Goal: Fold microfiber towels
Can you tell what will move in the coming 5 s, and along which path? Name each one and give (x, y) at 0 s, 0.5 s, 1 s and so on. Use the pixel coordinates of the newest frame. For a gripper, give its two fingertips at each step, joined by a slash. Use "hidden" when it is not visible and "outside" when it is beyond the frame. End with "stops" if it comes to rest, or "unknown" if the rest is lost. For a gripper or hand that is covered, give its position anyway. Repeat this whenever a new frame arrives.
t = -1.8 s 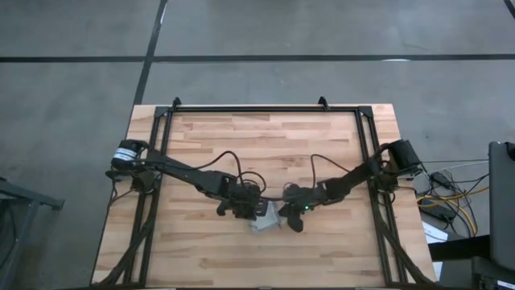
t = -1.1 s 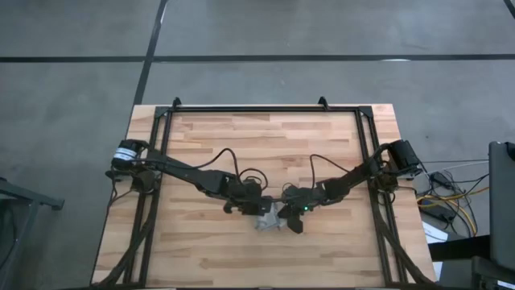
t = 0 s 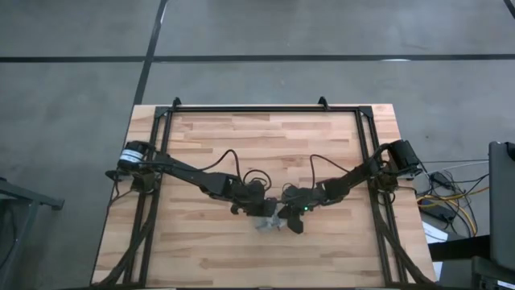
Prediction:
robot's left gripper: (267, 214)/(271, 214) (272, 215)/(276, 215) (272, 212)/(276, 212) (271, 212)/(275, 213) (271, 213)/(276, 213) (277, 218)/(282, 218) (278, 219)/(282, 219) (283, 203)/(287, 203) (263, 180)/(267, 182) (257, 171)/(261, 176) (256, 177)/(259, 184)
robot's right gripper: (277, 217)/(278, 215) (278, 217)/(278, 215) (278, 216)/(278, 215) (286, 202)/(286, 200) (291, 189)/(291, 188) (293, 188)/(293, 187) (294, 189)/(294, 187) (295, 189)/(295, 187) (296, 189)/(296, 188) (299, 186)/(300, 184) (317, 176)/(317, 174)

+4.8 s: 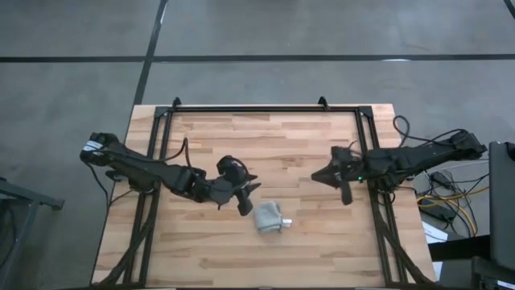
robot's left gripper: (257, 175)/(260, 182) (253, 176)/(255, 184) (231, 168)/(230, 177) (208, 146)/(209, 155) (207, 168)/(205, 177) (192, 176)/(188, 185) (182, 180)/(177, 189) (181, 186)/(176, 194) (180, 190)/(175, 197) (189, 195)/(184, 202) (192, 197)/(188, 204)
robot's right gripper: (310, 179)/(310, 177) (324, 180)/(323, 178) (324, 180)/(324, 179) (324, 180)/(323, 179) (332, 183)/(331, 182) (348, 187)/(346, 185) (355, 190)/(353, 189) (354, 191)/(352, 189) (360, 206)/(358, 204) stops

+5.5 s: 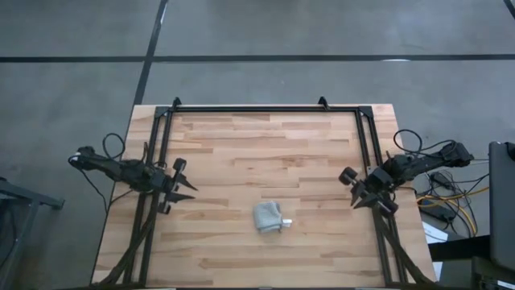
robot's left gripper: (199, 192)/(196, 199) (202, 183)/(201, 190) stops
robot's right gripper: (353, 208)/(351, 206) (330, 199)/(329, 197) (324, 188)/(324, 186) stops

